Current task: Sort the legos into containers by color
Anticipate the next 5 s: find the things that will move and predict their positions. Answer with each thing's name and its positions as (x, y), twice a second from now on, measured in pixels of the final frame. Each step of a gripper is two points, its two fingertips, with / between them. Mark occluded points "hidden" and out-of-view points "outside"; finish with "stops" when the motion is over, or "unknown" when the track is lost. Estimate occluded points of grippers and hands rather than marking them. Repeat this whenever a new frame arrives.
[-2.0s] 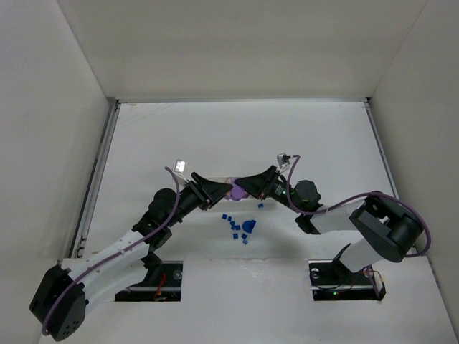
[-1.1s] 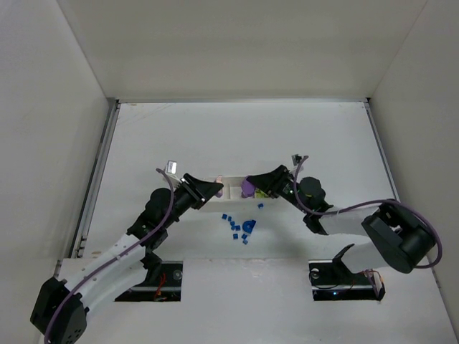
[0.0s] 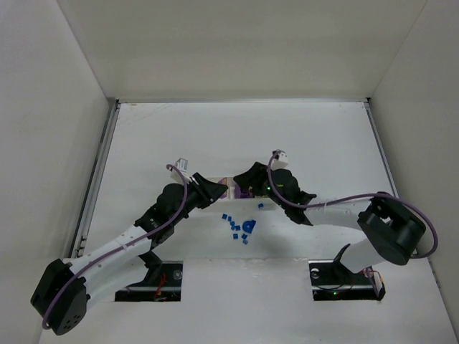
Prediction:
lilac lego with orange pattern: (224, 188) (240, 188) (251, 188) hidden (250, 188) (250, 188) (250, 188) (250, 188) hidden hidden (250, 188)
blue arch lego: (249, 226) (249, 226) (249, 226) (249, 226) (249, 226) (249, 226) (248, 223) (242, 208) (219, 183) (219, 194) hidden
robot's left gripper: (221, 188)/(226, 186) (236, 190)/(243, 189) (243, 187)/(251, 187) (240, 186)/(253, 188) (232, 183)/(237, 183) (217, 210)/(222, 210) (221, 216)/(228, 216) (205, 201)/(212, 199) (201, 210)/(208, 209) (209, 217)/(216, 217) (221, 214)/(227, 215)
robot's right gripper: (235, 177)/(246, 180) (260, 173)/(265, 174) (265, 179)/(272, 180) (267, 179)/(276, 181) (261, 205)/(266, 204) (247, 224)/(262, 221) (250, 225)/(256, 224) (244, 206)/(247, 206) (221, 184)/(225, 183) (224, 184)/(231, 182) (257, 209)/(263, 208)

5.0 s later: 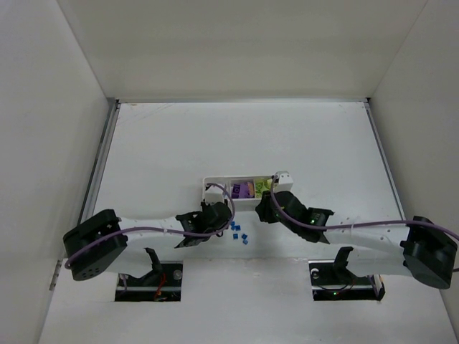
robot's left gripper: (221, 214)/(227, 215) (224, 212)/(229, 212) (223, 207)/(227, 207) (217, 198)/(221, 198) (213, 189)/(217, 188) (209, 184)/(216, 184) (210, 211)/(217, 211) (225, 215)/(233, 216) stops
robot's right gripper: (256, 208)/(262, 207) (256, 211)/(265, 209) (256, 213)/(266, 212) (255, 204)/(262, 203) (254, 200)/(259, 199) (228, 190)/(232, 190) (229, 184)/(235, 183) (251, 223)/(256, 221) (246, 239)/(256, 236) (243, 245)/(252, 240) (244, 241)/(247, 240)

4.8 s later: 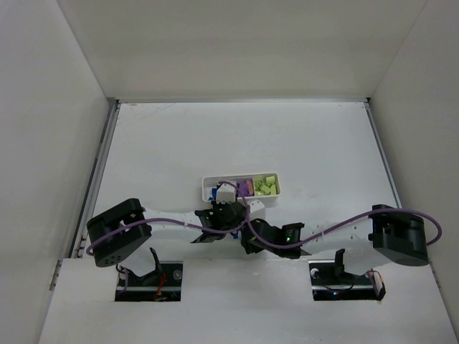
robot's left gripper: (228, 212)/(234, 213) (227, 214)/(234, 214) (229, 215)/(233, 216) (219, 192)/(223, 192) (205, 178)/(215, 177) (204, 204)/(212, 204) (224, 218)/(233, 219) (229, 219)/(237, 220) (231, 219)/(236, 220) (224, 207)/(229, 207) (205, 189)/(210, 188)
robot's right gripper: (242, 243)/(249, 240) (246, 244)/(248, 243) (259, 225)/(261, 224) (255, 211)/(257, 211) (230, 190)/(232, 190) (222, 186)/(230, 183) (249, 221)/(254, 219) (247, 238)/(254, 234) (247, 239)/(255, 234) (244, 239)/(252, 234) (241, 235)/(249, 230)

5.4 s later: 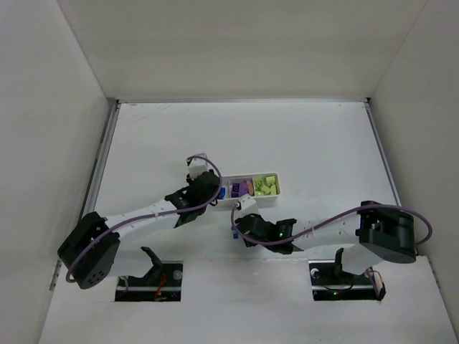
robot's left gripper: (207, 187)/(216, 186) (209, 192)/(219, 191) (202, 209)/(212, 209) (203, 212)/(212, 212) (218, 225)/(227, 228) (231, 224)/(238, 226) (230, 221)/(239, 224) (229, 226)/(234, 228) (232, 223)/(236, 224) (218, 201)/(222, 201) (207, 187)/(214, 187)
robot's right gripper: (242, 234)/(248, 230) (244, 235)/(247, 233) (237, 211)/(240, 210) (216, 189)/(226, 186) (240, 209)/(244, 208) (243, 236)/(248, 234) (246, 236)/(251, 234) (247, 236)/(252, 234) (245, 239)/(252, 235) (237, 232)/(246, 229) (233, 227)/(240, 225)

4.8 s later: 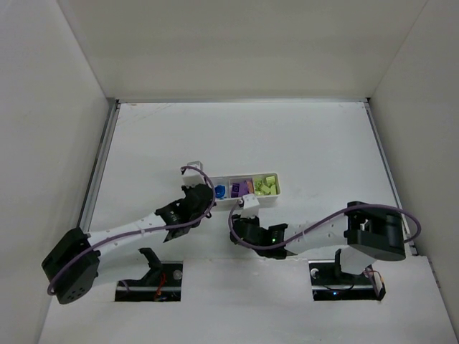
small blue lego: hidden hidden hidden (238, 225) (238, 225) hidden hidden hidden hidden (214, 198) (214, 198)
robot's left gripper: (207, 190)/(210, 189) (208, 182)/(218, 180) (208, 209)/(214, 209) (213, 222)/(220, 223) (213, 224)/(220, 225) (208, 219)/(215, 219) (207, 218)/(215, 218) (204, 220)/(214, 220) (210, 232)/(222, 235) (224, 234)/(237, 239) (231, 235)/(239, 237)
robot's right gripper: (233, 229)/(241, 226) (237, 226)/(240, 225) (232, 212)/(235, 212) (220, 187)/(224, 186) (227, 201)/(231, 200) (238, 229)/(247, 227) (236, 227)/(242, 225) (239, 222)/(242, 221) (228, 194)/(231, 194) (222, 182)/(230, 180) (232, 188)/(240, 186)

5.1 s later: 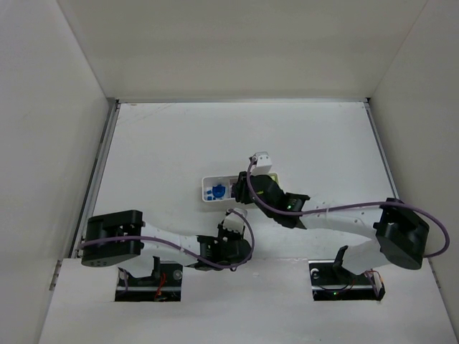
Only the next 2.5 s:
robot's left gripper: (235, 234)/(241, 236) (231, 227)/(235, 228) (209, 188)/(218, 188) (185, 174)/(214, 170) (135, 201)/(158, 183) (141, 209)/(162, 190)
robot's right gripper: (233, 186)/(241, 185) (244, 185)/(252, 184) (254, 193)/(262, 193) (262, 191)/(283, 193) (326, 175)/(344, 188) (332, 176)/(353, 189)

